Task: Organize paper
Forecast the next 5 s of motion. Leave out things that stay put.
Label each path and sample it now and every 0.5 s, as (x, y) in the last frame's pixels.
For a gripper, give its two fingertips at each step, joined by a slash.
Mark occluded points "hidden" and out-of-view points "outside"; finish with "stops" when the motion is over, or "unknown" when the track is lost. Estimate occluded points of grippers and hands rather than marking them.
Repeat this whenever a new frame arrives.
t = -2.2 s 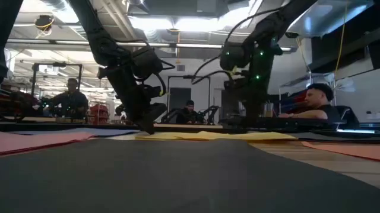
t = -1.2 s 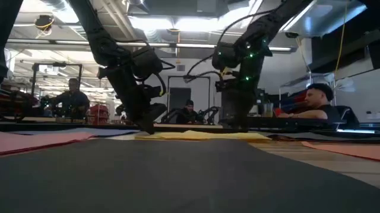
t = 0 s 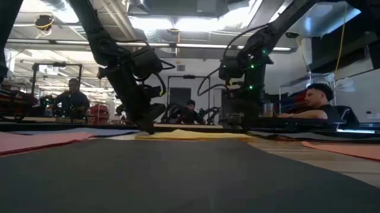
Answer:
yellow paper sheet: (198, 134) (198, 134) (196, 134) (193, 134) (190, 134) (188, 134) stops
black paper sheet: (324, 136) (324, 136) (324, 136) (324, 136) (324, 136) (324, 136) (324, 136) (324, 136) (324, 136) (324, 136) (313, 124)
left gripper: (152, 134)/(150, 133) (152, 134)/(150, 133) (152, 134)/(150, 133) (152, 134)/(150, 133) (152, 134)/(150, 133) (152, 134)/(150, 133) (154, 132)/(152, 130) (162, 110)/(160, 109) (166, 96)/(164, 95) stops
right gripper: (246, 133)/(245, 131) (248, 135)/(247, 133) (245, 135)/(244, 133) (241, 135)/(240, 133) (239, 135)/(237, 133) (236, 134)/(235, 132) (238, 123)/(238, 121) (253, 115)/(252, 113) (275, 130)/(271, 128) (281, 139)/(277, 137) (280, 107)/(277, 105)

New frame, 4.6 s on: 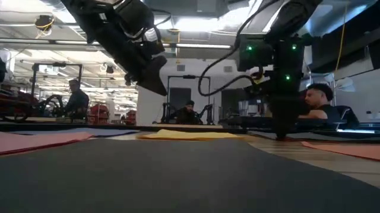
black paper sheet: (324, 136) (309, 119) (281, 93) (240, 84) (234, 82) (237, 118) (239, 154) (232, 157) (221, 159) (210, 162) (205, 162)
left gripper: (166, 95)/(164, 94) (166, 96)/(164, 95) (166, 96)/(164, 95) (175, 80)/(173, 79) (177, 76)/(175, 75) (179, 75)/(177, 74) (180, 75)/(179, 74) (180, 77)/(178, 75) (179, 78)/(177, 77) (178, 80)/(176, 78) (169, 89)/(167, 88)
right gripper: (281, 141)/(278, 138) (279, 93)/(277, 91) (275, 24)/(273, 22) (242, 1)/(240, 1) (251, 0)/(248, 0) (278, 64)/(273, 61) (302, 131)/(297, 127) (311, 144)/(308, 142) (321, 138)/(319, 135) (332, 131)/(329, 129) (336, 153)/(333, 150)

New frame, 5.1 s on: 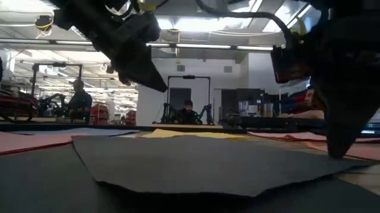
black paper sheet: (205, 162) (181, 166) (180, 166) (170, 168) (169, 170) (174, 172) (179, 174) (183, 175) (185, 176) stops
left gripper: (166, 91)/(164, 90) (147, 105)/(145, 104) (65, 127)/(68, 125) (45, 119)/(50, 118) (30, 124)/(36, 122) (18, 137)/(24, 135) (6, 150)/(12, 147) (4, 157)/(9, 154) (6, 158)/(11, 155) (33, 154)/(38, 151) (70, 146)/(74, 145)
right gripper: (337, 159)/(334, 156) (340, 140)/(335, 137) (332, 152)/(329, 149) (360, 157)/(354, 152) (368, 159)/(361, 155) (364, 160)/(358, 157) (360, 162)/(355, 158) (369, 161)/(364, 158) (379, 158)/(377, 155) (379, 153)/(379, 150) (339, 149)/(338, 147)

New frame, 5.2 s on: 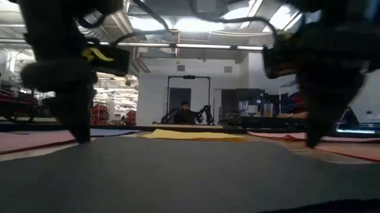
left gripper: (83, 143)/(87, 142) (103, 141)/(106, 140) (108, 141)/(111, 140) (107, 134)/(109, 132) (99, 115)/(97, 112) (0, 141)/(0, 138) (0, 163)/(0, 160) (0, 165)/(1, 161) (6, 166)/(11, 162) (30, 158)/(36, 155) (23, 121)/(31, 119)
right gripper: (311, 149)/(309, 146) (278, 146)/(277, 143) (276, 146)/(274, 144) (278, 145)/(276, 143) (287, 141)/(284, 139) (363, 145)/(359, 142) (374, 167)/(370, 164) (373, 167)/(369, 164) (369, 168)/(364, 164) (353, 166)/(348, 163) (308, 152)/(304, 149)

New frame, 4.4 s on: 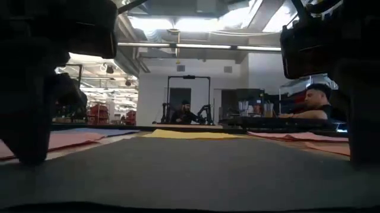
left gripper: (31, 166)/(37, 163) (25, 129)/(32, 126) (19, 92)/(27, 89) (38, 74)/(45, 71) (95, 84)/(99, 80) (166, 97)/(169, 93) (168, 71)/(169, 68) (163, 81)/(163, 78) (164, 83)/(164, 80) (165, 84)/(165, 81) (171, 80)/(171, 77)
right gripper: (362, 169)/(357, 166) (317, 155)/(313, 152) (271, 140)/(269, 137) (254, 131)/(253, 128) (281, 130)/(278, 127) (292, 131)/(289, 128) (297, 133)/(293, 130) (292, 138)/(291, 134) (290, 137)/(289, 134) (289, 135)/(288, 133) (282, 125)/(280, 122)

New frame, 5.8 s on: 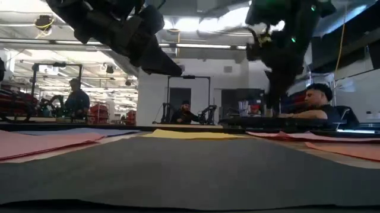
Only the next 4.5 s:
pink paper sheet: (313, 137) (313, 137) (312, 136) (270, 119) (246, 108) (245, 107) (253, 105) (224, 105) (153, 103) (74, 99)
left gripper: (180, 75)/(181, 72) (180, 76)/(181, 73) (180, 76)/(181, 73) (184, 69)/(185, 66) (201, 55)/(201, 52) (224, 64)/(225, 60) (224, 77)/(225, 74) (186, 70)/(187, 67) (104, 55)/(106, 52) (14, 39)/(17, 36)
right gripper: (270, 109)/(267, 104) (286, 135)/(284, 132) (281, 133)/(279, 131) (249, 88)/(248, 86) (230, 62)/(229, 60) (227, 60)/(226, 58) (227, 59)/(225, 57) (232, 49)/(229, 46) (235, 45)/(232, 41) (237, 46)/(235, 41)

